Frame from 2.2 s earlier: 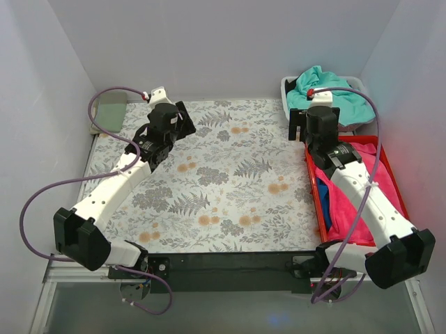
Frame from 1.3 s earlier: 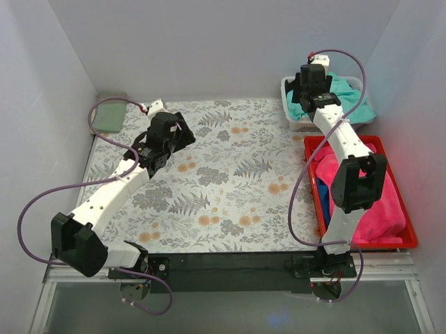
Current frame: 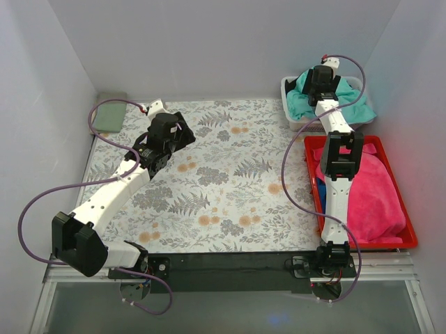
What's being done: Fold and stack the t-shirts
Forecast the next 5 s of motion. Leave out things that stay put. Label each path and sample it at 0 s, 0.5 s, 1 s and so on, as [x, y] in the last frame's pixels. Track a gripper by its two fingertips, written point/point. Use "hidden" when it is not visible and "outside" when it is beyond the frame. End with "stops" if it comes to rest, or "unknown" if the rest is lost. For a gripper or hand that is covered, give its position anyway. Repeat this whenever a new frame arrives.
teal t-shirt: [328, 99] [328, 99] [315, 92] [277, 80] [263, 118] [262, 166] [263, 184] [263, 184] [263, 184] [263, 184] [254, 177]
robot's left gripper: [177, 139]/[192, 132] [178, 142]/[193, 135] [179, 142]/[193, 136] [179, 143]/[193, 136] [170, 144]/[183, 135] [178, 158]/[189, 151] [211, 186]/[220, 184] [224, 200]/[233, 198] [227, 211]/[236, 210] [233, 210]/[234, 209] [203, 175]/[205, 174]
robot's right gripper: [312, 88]/[328, 92] [322, 94]/[322, 94] [310, 64]/[310, 64] [286, 42]/[286, 42] [287, 67]/[287, 67] [279, 174]/[279, 174] [273, 164]/[273, 164] stops

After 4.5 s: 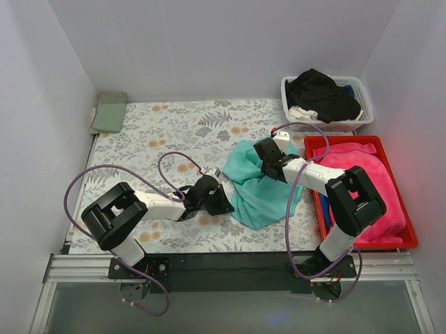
teal t-shirt: [263, 184] [254, 177] [232, 175] [233, 184] [235, 184] [236, 184] [236, 184] [234, 186] [217, 173] [173, 154] [152, 155]
robot's left gripper: [233, 210]/[234, 209] [203, 175]/[205, 174] [168, 172]/[169, 171] [162, 178]/[163, 177] [160, 180]/[162, 179] [159, 180]/[161, 179] [158, 180]/[160, 179] [155, 177]/[157, 176] [143, 148]/[144, 147] [83, 112]/[83, 110] [63, 82]/[64, 80]
robot's right gripper: [272, 168]/[272, 168] [273, 165]/[273, 165] [260, 161]/[277, 161] [263, 190]/[273, 190] [253, 198]/[269, 194] [252, 203]/[268, 199] [251, 207]/[261, 205] [252, 208]/[252, 208] [254, 157]/[254, 157] [258, 119]/[258, 119] [248, 132]/[248, 132]

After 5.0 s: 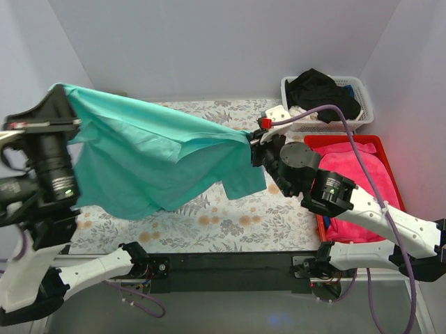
teal t-shirt: [152, 154] [212, 191] [220, 185] [224, 186] [224, 186] [224, 186] [224, 186] [224, 185] [217, 189] stops
robot's left gripper: [64, 81]/[65, 80] [209, 122]/[211, 122] [227, 102]/[234, 100] [193, 128]/[208, 122] [166, 181]/[174, 176] [157, 189]/[164, 184] [155, 197]/[162, 190] [161, 190]/[162, 189] [147, 185]/[148, 183] [145, 190]/[146, 189] [142, 190]/[143, 189]
robot's right gripper: [248, 132]/[248, 132] [282, 169]/[282, 169] [296, 179]/[296, 179] [306, 190]/[306, 190] [299, 192]/[312, 197] [296, 191]/[309, 196] [293, 190]/[306, 194] [292, 187]/[305, 191] [245, 162]/[258, 159] [222, 149]/[232, 143] [235, 149]/[235, 149]

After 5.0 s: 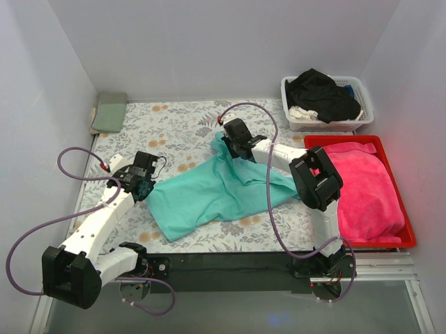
teal t-shirt: [217, 191] [211, 193] [213, 199] [213, 199] [213, 200] [213, 200] [214, 191] [215, 157] [225, 134] [223, 142] [224, 149]
robot's left gripper: [142, 190]/[143, 189] [125, 182]/[126, 180] [124, 186]/[125, 184] [134, 190]/[135, 188] [135, 189]/[136, 188] [134, 189]/[136, 188] [134, 181]/[136, 180] [125, 128]/[127, 127] [114, 106]/[115, 104] [90, 91]/[92, 90] [131, 80]/[133, 79]
robot's right gripper: [235, 149]/[235, 149] [262, 152]/[262, 152] [274, 174]/[280, 173] [256, 148]/[263, 146] [238, 157]/[247, 153] [244, 156]/[244, 156] [256, 138]/[256, 138] [277, 106]/[277, 106] [324, 68]/[324, 68] [354, 56]/[354, 56] [278, 44]/[278, 44]

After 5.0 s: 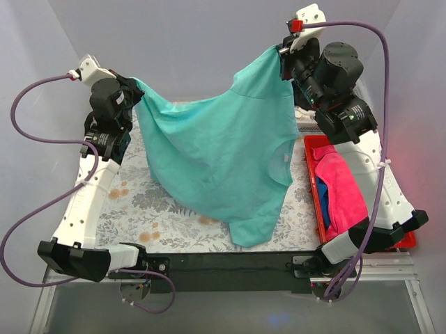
teal t-shirt: [224, 150] [225, 104] [219, 135] [216, 181] [210, 195] [210, 171] [210, 164] [209, 165] [208, 171] [208, 176] [208, 178]
robot's left gripper: [131, 80]/[133, 78] [105, 76]/[107, 74] [61, 80]/[62, 79] [127, 108]/[128, 106] [145, 148]/[146, 147] [143, 122]/[144, 120] [145, 121]/[146, 120] [141, 123]/[141, 122] [136, 137]/[137, 135] [137, 145]/[137, 143] [137, 152]/[138, 150]
robot's right gripper: [278, 44]/[278, 44] [323, 56]/[323, 56] [351, 80]/[351, 80] [270, 79]/[270, 79] [250, 112]/[250, 112] [256, 89]/[256, 89] [258, 97]/[258, 97] [264, 97]/[264, 97] [267, 124]/[267, 124] [269, 140]/[269, 140] [267, 155]/[267, 155]

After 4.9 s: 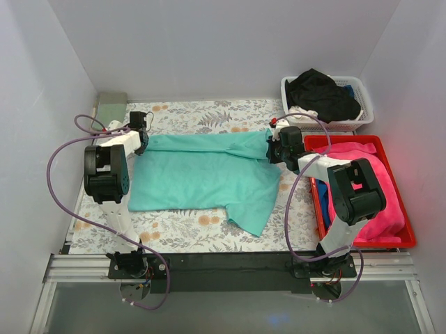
teal t-shirt: [208, 177] [207, 179] [207, 180] [207, 180] [206, 183] [206, 186] [206, 186] [206, 186] [204, 188] stops
robot's left gripper: [137, 151]/[138, 149] [134, 157]/[138, 149] [131, 161]/[135, 152] [125, 166]/[128, 157] [126, 162]/[130, 152] [137, 153]/[141, 145] [140, 147]/[143, 142] [136, 154]/[140, 149] [134, 168]/[137, 163] [132, 163]/[135, 158] [141, 160]/[145, 155]
robot's right gripper: [268, 154]/[268, 154] [259, 155]/[266, 153] [233, 130]/[240, 128] [228, 136]/[234, 134] [231, 163]/[236, 161] [241, 161]/[246, 159] [251, 151]/[256, 150] [252, 155]/[256, 154] [256, 155]/[260, 154] [263, 153]/[267, 153] [251, 153]/[256, 152]

